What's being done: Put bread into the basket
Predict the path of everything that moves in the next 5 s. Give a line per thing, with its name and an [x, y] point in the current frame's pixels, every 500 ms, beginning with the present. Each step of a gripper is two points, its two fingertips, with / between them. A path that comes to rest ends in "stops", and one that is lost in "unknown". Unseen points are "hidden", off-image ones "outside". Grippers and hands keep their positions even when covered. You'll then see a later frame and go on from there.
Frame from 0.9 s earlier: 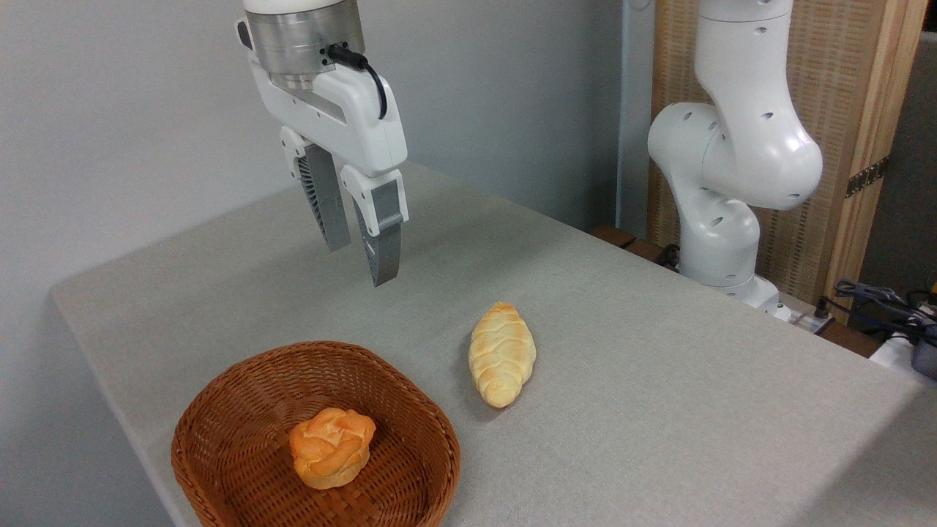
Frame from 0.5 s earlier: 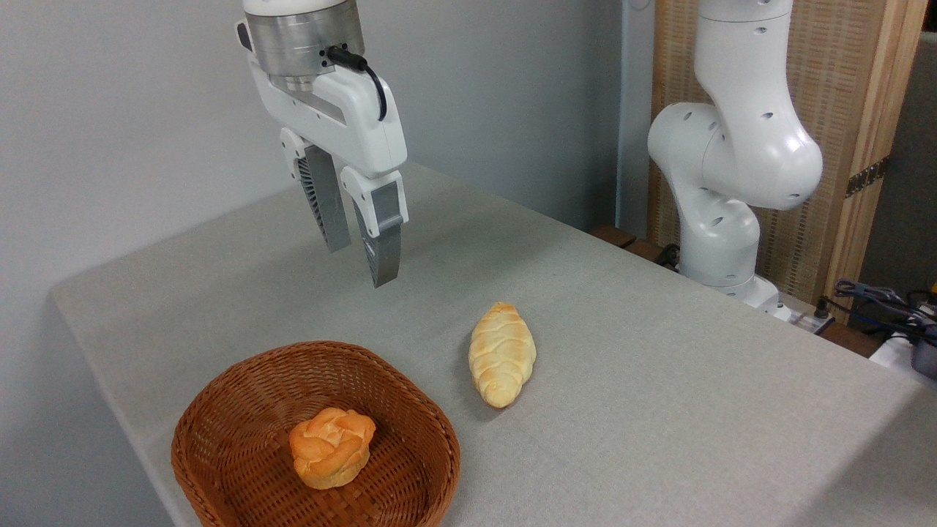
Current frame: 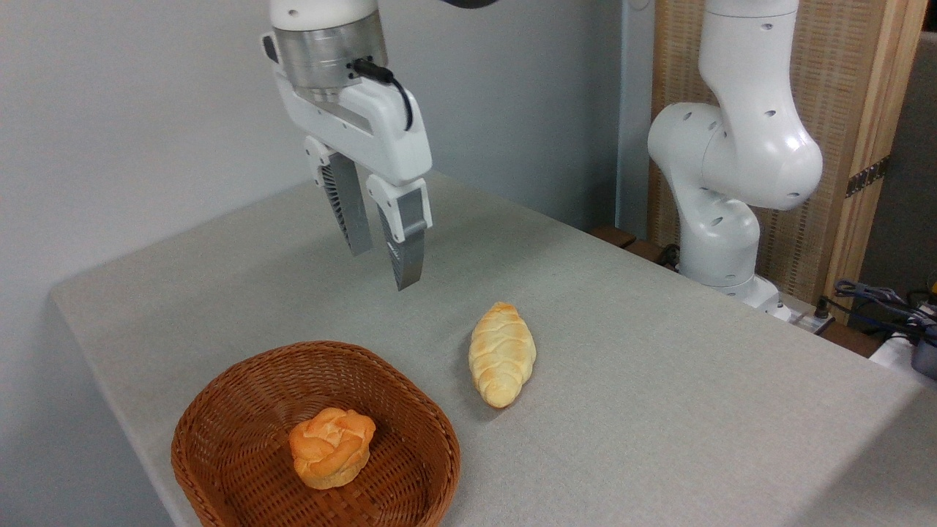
long pale bread roll: [502, 354] [502, 354] [502, 354] [501, 354] [497, 352] [494, 351] [471, 342] [378, 302] [289, 318] [270, 378] [262, 415]
robot gripper: [362, 252]/[408, 285] [420, 280]/[468, 313] [477, 324]/[531, 347] [464, 338]/[531, 349] [464, 344]/[530, 359] [467, 344]/[525, 362] [453, 330]/[497, 346] [372, 289]/[408, 304] [284, 298]/[321, 316] [252, 295]/[303, 324] [249, 282]/[306, 316]

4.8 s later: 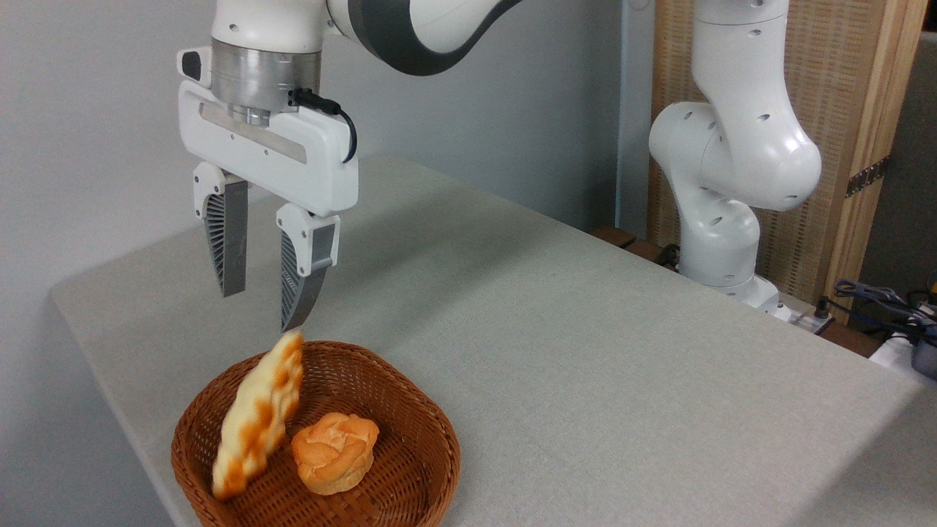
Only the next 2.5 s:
long pale bread roll: [259, 414] [266, 417] [274, 420] stops
robot gripper: [233, 293]/[291, 328] [273, 266]/[327, 299] [313, 238]/[362, 270] [346, 217]/[392, 248] [348, 220]/[397, 250] [350, 221]/[400, 252]

